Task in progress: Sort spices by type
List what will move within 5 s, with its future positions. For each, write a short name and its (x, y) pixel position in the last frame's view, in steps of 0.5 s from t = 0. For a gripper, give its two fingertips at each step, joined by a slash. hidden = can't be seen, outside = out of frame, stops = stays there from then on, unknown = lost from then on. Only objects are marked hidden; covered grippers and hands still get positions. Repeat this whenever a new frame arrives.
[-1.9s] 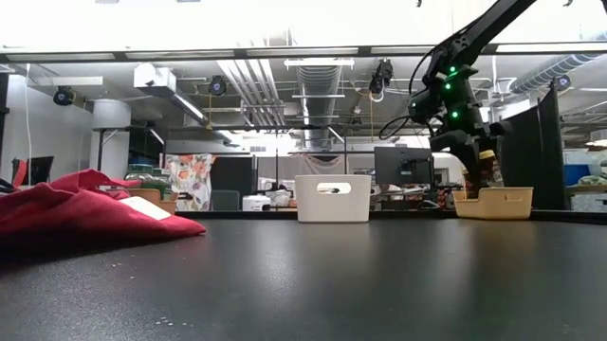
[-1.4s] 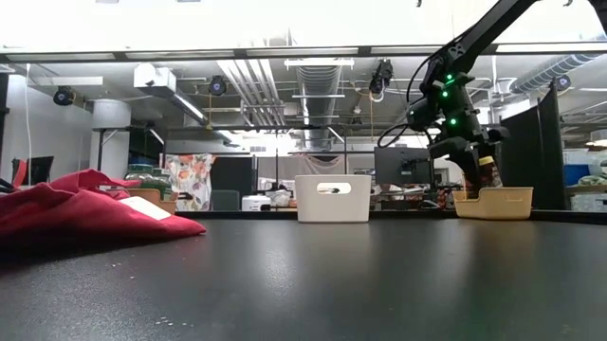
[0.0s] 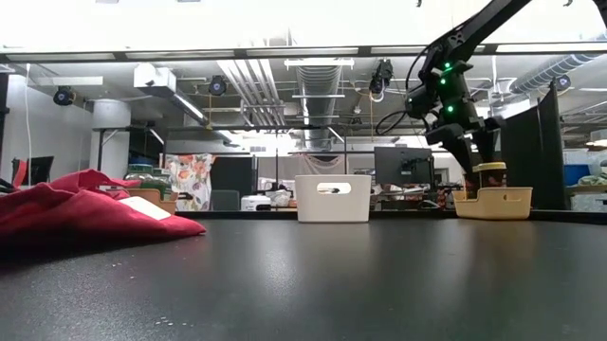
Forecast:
right gripper: (470, 175)/(490, 170) (467, 161)/(487, 157) (463, 148)/(483, 144) (443, 124)/(461, 122) (383, 84)/(385, 76) (337, 75)/(329, 61) (318, 93)/(312, 84) (316, 111)/(311, 104) (316, 113)/(311, 106) (320, 109)/(315, 103) (348, 125)/(343, 119)

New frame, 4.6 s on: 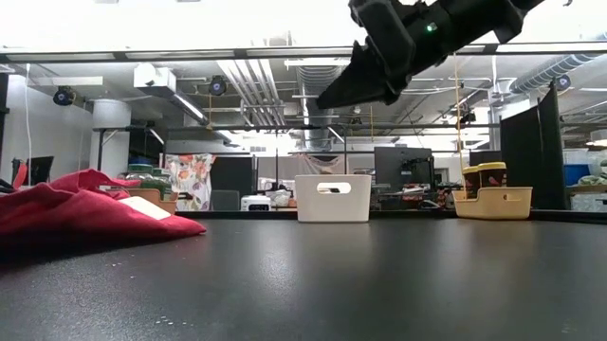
right gripper: (321, 108)/(316, 102) (355, 129)/(349, 124) (389, 151)/(383, 145) (397, 148)/(392, 143) (386, 139)/(379, 134) (380, 134)/(374, 129) (381, 135)/(374, 130) (383, 138)/(376, 132) (385, 141)/(378, 136) (385, 142)/(378, 136) (376, 93)/(371, 88)

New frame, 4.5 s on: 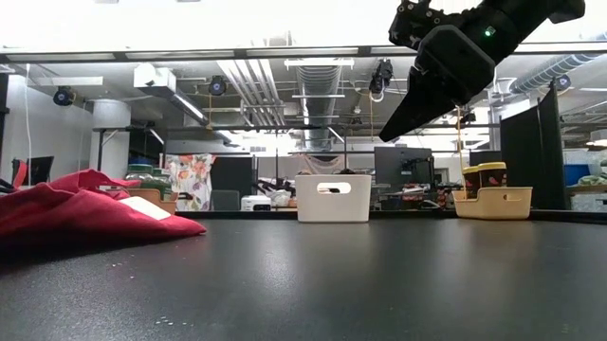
brown seasoning blend canister: hidden hidden hidden (223, 34) (300, 18) (330, 27) (337, 36) (344, 45) (347, 38) (344, 9) hidden
left gripper: outside outside outside (187, 11)/(178, 28) outside outside outside outside (327, 11)/(322, 25) outside outside
right gripper: (385, 142)/(378, 136) (376, 93)/(371, 88) (367, 43)/(364, 39) (359, 6)/(357, 2) (352, 21)/(350, 17) (347, 43)/(350, 58) (354, 57)/(357, 69) (362, 70)/(363, 80) (356, 59)/(359, 68) (331, 14)/(339, 22) outside

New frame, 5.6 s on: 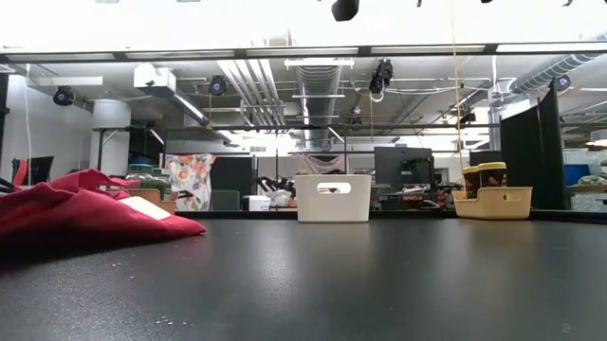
right gripper: outside outside outside outside outside (423, 15)/(422, 7) outside outside outside outside (335, 33)/(331, 24)

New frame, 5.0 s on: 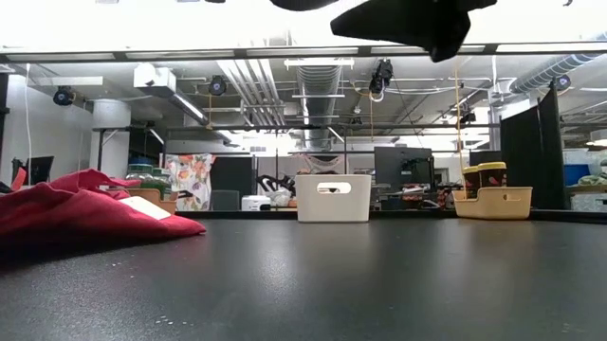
brown seasoning blend canister: (304, 0) (280, 7) (277, 6) (280, 6) (293, 0) (295, 0) (324, 2) (353, 14) (365, 43) (391, 78) (416, 114)
right gripper: (335, 33)/(331, 24) outside outside outside outside outside outside outside outside outside (417, 109)/(430, 114)

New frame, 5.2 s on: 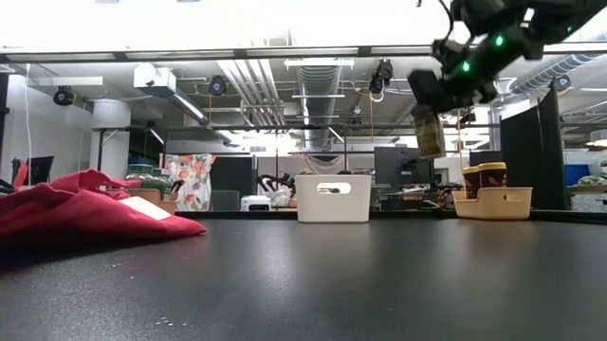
dark red spice jar with yellow lid: (492, 189) (492, 189) (493, 189) (496, 189) (498, 189) (499, 189) (504, 189) stops
brown seasoning blend canister: (428, 131) (446, 153) (461, 170) (463, 170) (464, 169) (462, 167) (467, 175) (469, 181) (469, 182) (467, 186) (465, 191)
right gripper: (417, 109)/(430, 114) (434, 132)/(447, 135) (448, 151)/(461, 152) (448, 155)/(462, 154) (448, 154)/(462, 153) (447, 151)/(462, 151) (451, 161)/(465, 160) (452, 167)/(465, 166) (451, 169)/(465, 167) (448, 164)/(463, 161) (443, 158)/(461, 154)

